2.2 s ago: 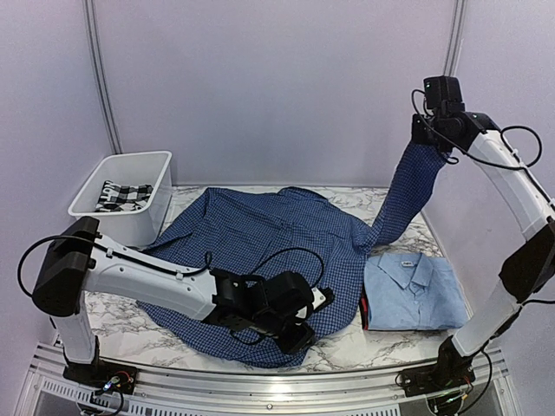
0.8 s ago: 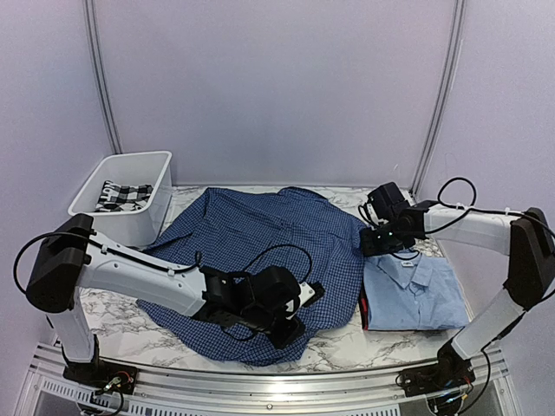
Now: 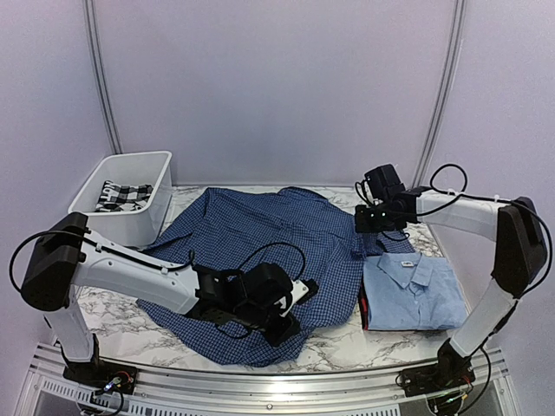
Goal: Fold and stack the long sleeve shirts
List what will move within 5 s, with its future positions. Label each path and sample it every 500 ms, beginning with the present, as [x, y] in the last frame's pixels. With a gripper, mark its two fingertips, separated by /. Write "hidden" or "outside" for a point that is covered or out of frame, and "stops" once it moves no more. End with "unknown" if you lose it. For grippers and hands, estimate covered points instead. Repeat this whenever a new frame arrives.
robot's left gripper: [298, 330]/[298, 330] [298, 330]/[298, 330] [297, 331]/[297, 331] [292, 327]/[292, 327] [272, 333]/[278, 339] [304, 312]/[317, 324] [309, 316]/[324, 331] [306, 320]/[321, 336] [304, 321]/[313, 332] [310, 320]/[310, 320] [305, 312]/[305, 312]
robot's right gripper: [362, 224]/[362, 224] [361, 245]/[370, 245] [358, 239]/[358, 239] [352, 219]/[352, 219] [352, 221]/[352, 221] [352, 221]/[352, 221] [350, 222]/[350, 222] [349, 222]/[349, 222] [349, 222]/[349, 222] [350, 222]/[350, 222] [353, 217]/[353, 217]

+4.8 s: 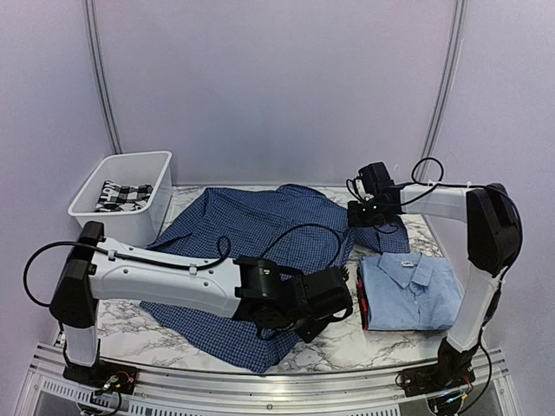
robot's left gripper: [314, 313]/[314, 313] [274, 308]/[274, 308] [248, 312]/[248, 312] [247, 311]/[247, 311] [257, 305]/[257, 305] [258, 301]/[258, 301] [271, 293]/[271, 293] [268, 299]/[268, 299] [255, 320]/[255, 320] [254, 324]/[254, 324] [236, 325]/[253, 325]
robot's right gripper: [353, 220]/[353, 220] [337, 208]/[337, 208] [297, 212]/[311, 208] [356, 218]/[374, 220] [356, 237]/[370, 240] [365, 219]/[365, 219] [390, 143]/[390, 143] [342, 123]/[342, 123] [289, 140]/[289, 140] [288, 140]/[288, 140] [280, 146]/[280, 146]

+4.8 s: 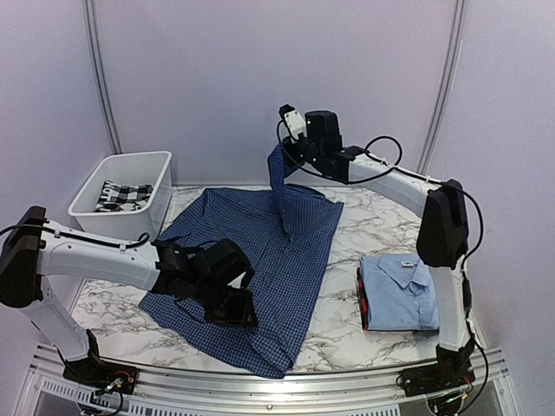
robot's left gripper: [249, 326]/[258, 325] [241, 319]/[253, 320] [244, 326]/[254, 328] [245, 328]/[245, 328] [232, 319]/[247, 320] [252, 289]/[268, 289] [270, 291]/[286, 290] [276, 291]/[288, 290] [283, 289]/[288, 288] [288, 286]/[288, 286] [289, 286]/[289, 286]
robot's right gripper: [285, 143]/[285, 143] [279, 154]/[279, 154] [299, 164]/[299, 164] [298, 202]/[298, 202] [286, 269]/[298, 261] [315, 259]/[328, 254] [313, 260]/[320, 257] [311, 260]/[315, 258] [312, 264]/[317, 262] [317, 261]/[326, 258] [323, 268]/[325, 267]

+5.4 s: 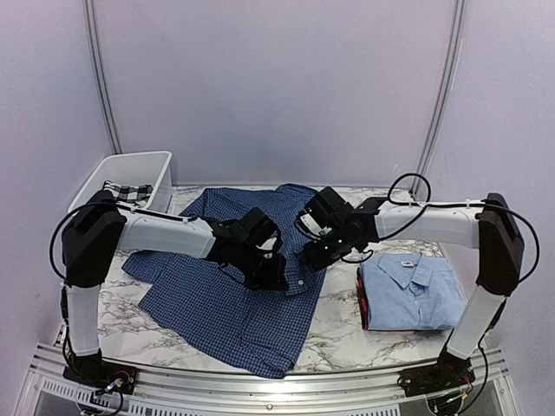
robot's left gripper: [287, 288]/[287, 288] [272, 302]/[272, 302] [265, 310]/[265, 310] [261, 312]/[264, 311] [260, 310]/[263, 309] [260, 309]/[262, 309] [259, 310]/[260, 310] [259, 310]/[260, 310] [255, 317]/[256, 316] [252, 320]/[252, 320] [244, 317]/[254, 316]
robot's right gripper: [312, 261]/[312, 261] [305, 288]/[305, 288] [289, 291]/[298, 285] [303, 273]/[310, 271] [286, 302]/[296, 298] [287, 312]/[298, 306] [288, 313]/[299, 309] [291, 312]/[294, 311] [290, 309]/[290, 309] [284, 310]/[284, 310] [300, 264]/[308, 262]

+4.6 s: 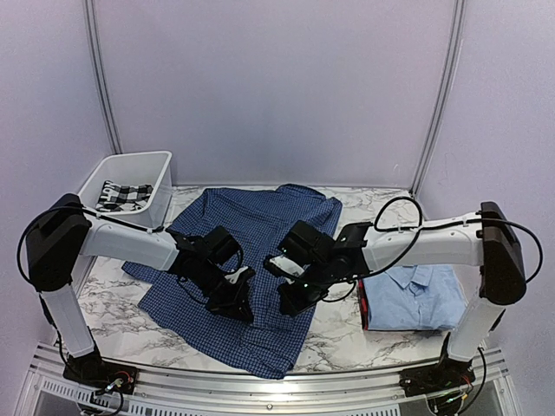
robot's left gripper: [251, 321]/[252, 320] [240, 307]/[252, 306] [280, 288]/[293, 291] [282, 314]/[297, 321] [285, 320]/[298, 328] [288, 323]/[292, 325] [289, 324]/[292, 326] [290, 325]/[290, 325] [290, 319]/[290, 319] [285, 326]/[285, 326] [285, 325]/[285, 325]
robot's right gripper: [281, 312]/[281, 312] [310, 237]/[320, 237] [319, 212]/[329, 216] [321, 203]/[332, 208] [321, 203]/[332, 207] [322, 202]/[332, 206] [323, 201]/[333, 206] [323, 201]/[333, 206] [323, 201]/[334, 205] [325, 199]/[332, 202] [325, 204]/[327, 205]

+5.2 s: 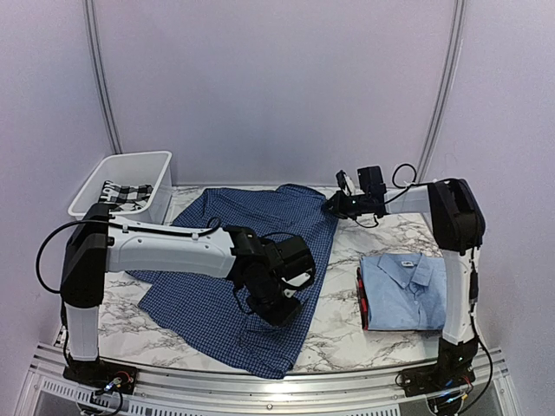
dark blue checked shirt: [245, 272] [245, 272] [245, 272] [245, 272] [245, 272] [245, 272] [245, 272] [246, 272] [254, 267] [269, 263] [278, 260]
robot's left gripper: [285, 324]/[285, 324] [284, 321]/[293, 327] [264, 305]/[275, 309] [248, 315]/[258, 319] [252, 316]/[261, 320] [250, 314]/[260, 317] [252, 303]/[262, 305] [251, 295]/[261, 297] [250, 294]/[260, 296] [214, 287]/[225, 288] [189, 294]/[201, 294]
robot's right gripper: [322, 208]/[324, 209] [317, 209]/[321, 211] [308, 201]/[313, 203] [308, 220]/[313, 223] [324, 208]/[328, 211] [329, 203]/[334, 208] [336, 218]/[343, 223] [327, 230]/[332, 233] [342, 223]/[342, 223] [354, 214]/[363, 216] [321, 224]/[331, 224]

